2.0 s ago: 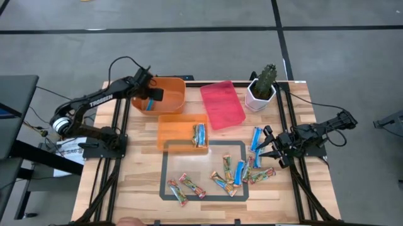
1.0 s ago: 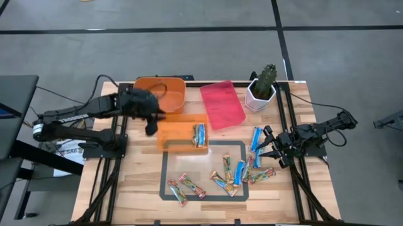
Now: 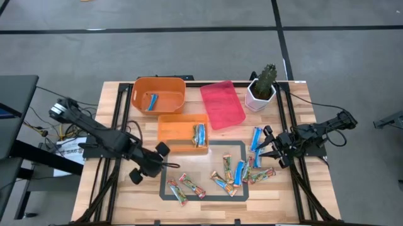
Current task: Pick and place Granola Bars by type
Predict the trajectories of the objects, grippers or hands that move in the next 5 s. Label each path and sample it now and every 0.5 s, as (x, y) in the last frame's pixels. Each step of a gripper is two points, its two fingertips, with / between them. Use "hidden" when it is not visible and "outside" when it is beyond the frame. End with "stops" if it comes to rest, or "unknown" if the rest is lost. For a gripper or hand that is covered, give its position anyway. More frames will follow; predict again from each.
pink-ended granola bar: (178, 193) (178, 193) (178, 193) (178, 193) (178, 193) (180, 191) (184, 190) (205, 175) (222, 140) (223, 99) (226, 100)
robot's left gripper: (163, 168)/(159, 172) (170, 180)/(165, 184) (177, 185)/(170, 190) (178, 190)/(171, 194) (180, 190)/(173, 194) (177, 191)/(176, 192) (184, 187)/(184, 188) (203, 173)/(203, 173) (221, 137)/(221, 138) (223, 98)/(223, 98) (223, 89)/(224, 90)

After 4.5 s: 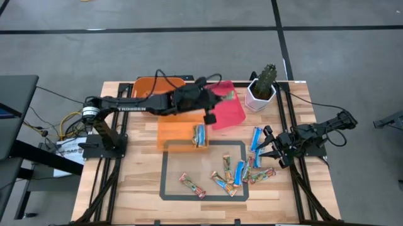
pink-ended granola bar: (223, 99) (226, 100) (229, 101) (231, 102) (229, 106) (229, 117) stops
robot's left gripper: (223, 98)/(223, 98) (223, 89)/(224, 90) (231, 95)/(232, 96) (230, 104)/(230, 104) (228, 106)/(228, 107) (227, 106)/(229, 110) (227, 102)/(229, 106) (217, 97)/(219, 102) (194, 121)/(195, 126) (172, 160)/(169, 166) (171, 171)/(167, 176)

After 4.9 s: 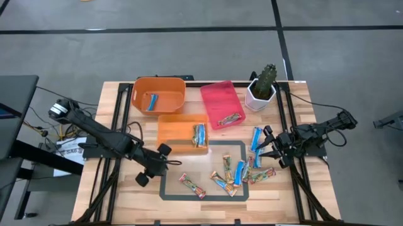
pink-ended granola bar with blue back: (193, 186) (193, 186) (193, 186) (193, 186) (193, 186) (193, 186) (198, 185) (207, 176) (220, 155) (230, 125) (227, 98)
robot's left gripper: (169, 170)/(165, 175) (182, 176)/(178, 181) (191, 183)/(187, 188) (194, 184)/(190, 188) (196, 184)/(192, 188) (197, 184)/(193, 187) (196, 187)/(196, 187) (206, 180)/(206, 181) (219, 162)/(219, 163) (230, 126)/(230, 126) (225, 99)/(226, 100)

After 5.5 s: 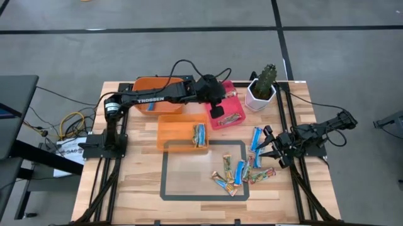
pink-ended granola bar with blue back: (226, 97) (225, 104) (225, 111) (222, 110) (219, 108) stops
robot's left gripper: (225, 97)/(225, 97) (224, 109)/(224, 109) (225, 112)/(225, 112) (224, 109)/(225, 112) (227, 106)/(228, 109) (230, 106)/(230, 110) (219, 115)/(219, 119) (178, 129)/(178, 133) (164, 133)/(164, 137) (160, 130)/(159, 134) (157, 127)/(157, 131)

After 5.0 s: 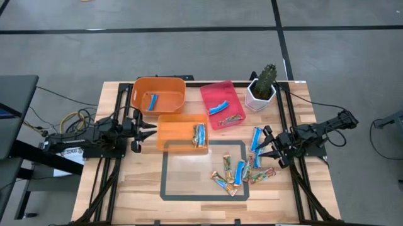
robot's right gripper: (258, 156)/(255, 150) (258, 156)/(255, 150) (261, 152)/(258, 147) (257, 139)/(255, 136) (246, 141)/(246, 138) (241, 153)/(242, 150) (244, 160)/(245, 156) (258, 168)/(255, 163) (260, 173)/(258, 165) (263, 180)/(259, 170) (266, 182)/(261, 173)

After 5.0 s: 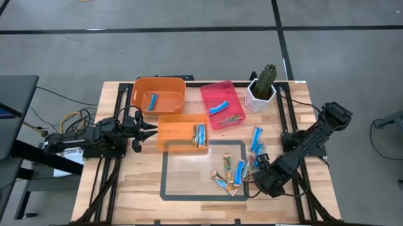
pink-ended granola bar: (262, 176) (263, 176) (263, 177) (258, 186) (243, 192) (220, 173) (205, 133) (208, 102) (214, 100) (219, 98) (223, 97)
robot's right gripper: (266, 182)/(261, 173) (267, 179)/(263, 170) (265, 179)/(263, 173) (261, 182)/(261, 180) (247, 200)/(247, 199) (216, 176)/(216, 175) (203, 133)/(203, 132) (205, 104)/(205, 104) (206, 103)/(206, 102) (219, 100)/(219, 99) (226, 95)/(226, 94)

